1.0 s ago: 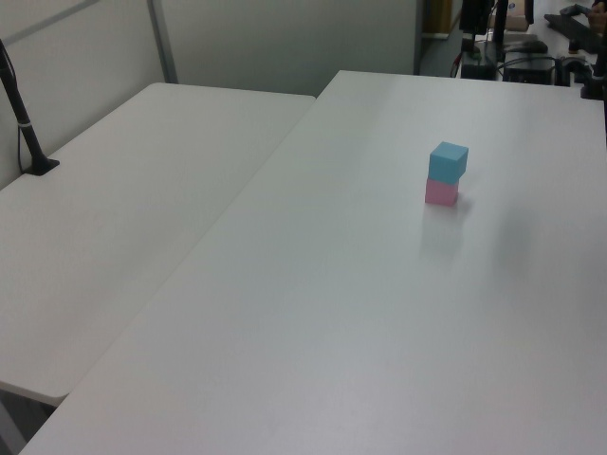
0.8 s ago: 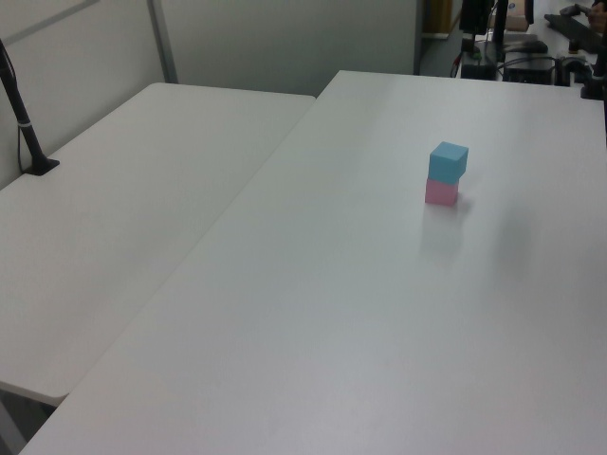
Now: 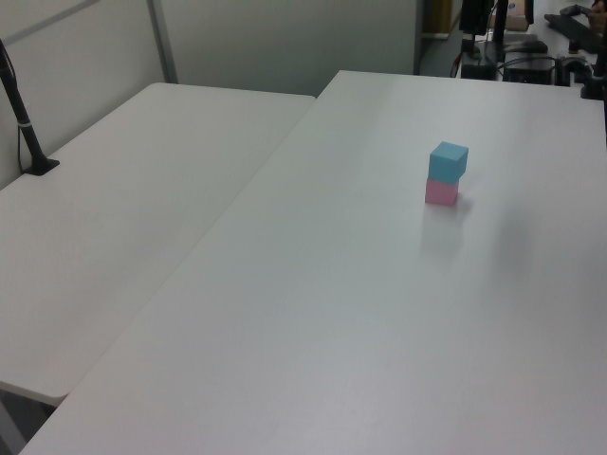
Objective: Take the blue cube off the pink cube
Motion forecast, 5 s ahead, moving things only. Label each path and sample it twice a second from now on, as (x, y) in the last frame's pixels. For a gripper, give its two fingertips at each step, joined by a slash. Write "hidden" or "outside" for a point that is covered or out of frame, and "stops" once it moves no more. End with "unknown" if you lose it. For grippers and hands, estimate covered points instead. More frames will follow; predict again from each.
blue cube: (448, 163) (448, 163) (448, 163) (448, 163) (448, 163) (448, 163) (447, 163) (452, 151) (472, 115) (462, 138) (462, 140)
gripper: (480, 35)/(468, 52) (480, 36)/(468, 52) (482, 39)/(472, 56) (496, 68)/(498, 84) (478, 120)/(466, 138) (464, 138)/(450, 157) (458, 148)/(443, 168) (448, 148)/(439, 161) (473, 109)/(471, 121) (461, 130)/(461, 143) (463, 132)/(463, 146)

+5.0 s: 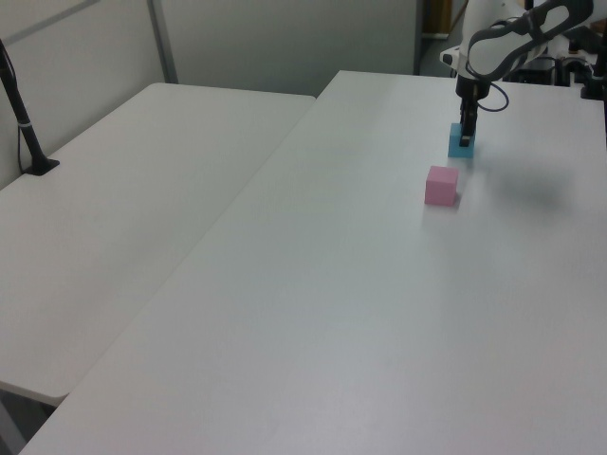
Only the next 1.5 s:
gripper: (463, 131)/(464, 146) (459, 120)/(456, 137) (456, 64)/(436, 73) (485, 25)/(458, 35)

